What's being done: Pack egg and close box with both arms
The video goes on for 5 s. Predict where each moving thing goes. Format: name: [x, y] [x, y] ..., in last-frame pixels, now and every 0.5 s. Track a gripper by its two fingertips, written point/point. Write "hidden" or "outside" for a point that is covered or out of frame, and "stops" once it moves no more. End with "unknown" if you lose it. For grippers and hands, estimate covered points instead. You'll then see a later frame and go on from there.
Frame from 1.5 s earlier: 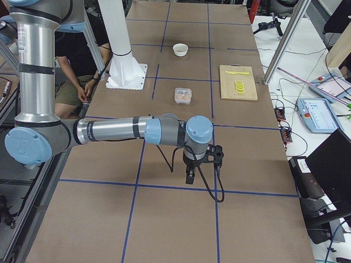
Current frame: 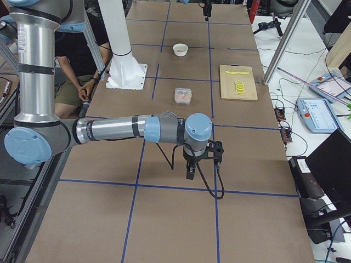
brown egg: [179, 51] [179, 51] [179, 51] [179, 51] [179, 51] [179, 51] [179, 51] [180, 51] [182, 51] [187, 51] [192, 51]
left gripper: [207, 21]/[207, 19] [198, 31]/[198, 29] [189, 42]/[189, 40] [182, 50]/[182, 48] [180, 52]/[180, 50] [179, 52]/[179, 50] [178, 52]/[178, 50] [179, 52]/[179, 50] [180, 52]/[180, 50] [185, 52]/[185, 50] [190, 53]/[190, 50]
right gripper: [190, 179]/[190, 176] [190, 179]/[190, 176] [190, 179]/[190, 176] [190, 179]/[190, 176] [190, 180]/[191, 176] [191, 179]/[191, 176] [191, 179]/[192, 176] [192, 178]/[192, 175] [193, 177]/[194, 174] [196, 174]/[196, 171] [198, 172]/[199, 168]

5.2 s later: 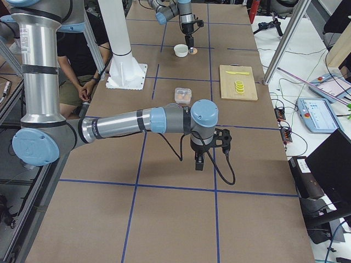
brown egg: [194, 51] [190, 67] [187, 84] [186, 91] hidden hidden hidden hidden [188, 92] stops
left gripper: [192, 53]/[192, 50] [188, 69]/[188, 66] [184, 85]/[184, 82] [183, 86]/[183, 83] [188, 72]/[188, 69] [194, 55]/[194, 52] [200, 44]/[200, 42] [206, 34]/[206, 32] [212, 24]/[212, 23] [211, 22]/[211, 20] [210, 12]/[210, 10]
right gripper: [199, 170]/[200, 167] [198, 171]/[199, 167] [198, 171]/[198, 168] [199, 169]/[199, 166] [199, 153]/[200, 150] [199, 133]/[200, 130] [195, 117]/[196, 115] [191, 102]/[192, 100] [188, 87]/[188, 85] [189, 71]/[189, 68] [202, 91]/[203, 88]

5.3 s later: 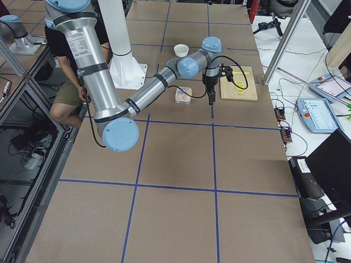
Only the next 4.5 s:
right gripper: [211, 105]/[212, 102] [206, 136]/[207, 133] [200, 167]/[201, 164] [196, 185]/[198, 182] [194, 191]/[195, 188] [192, 197]/[193, 193] stops

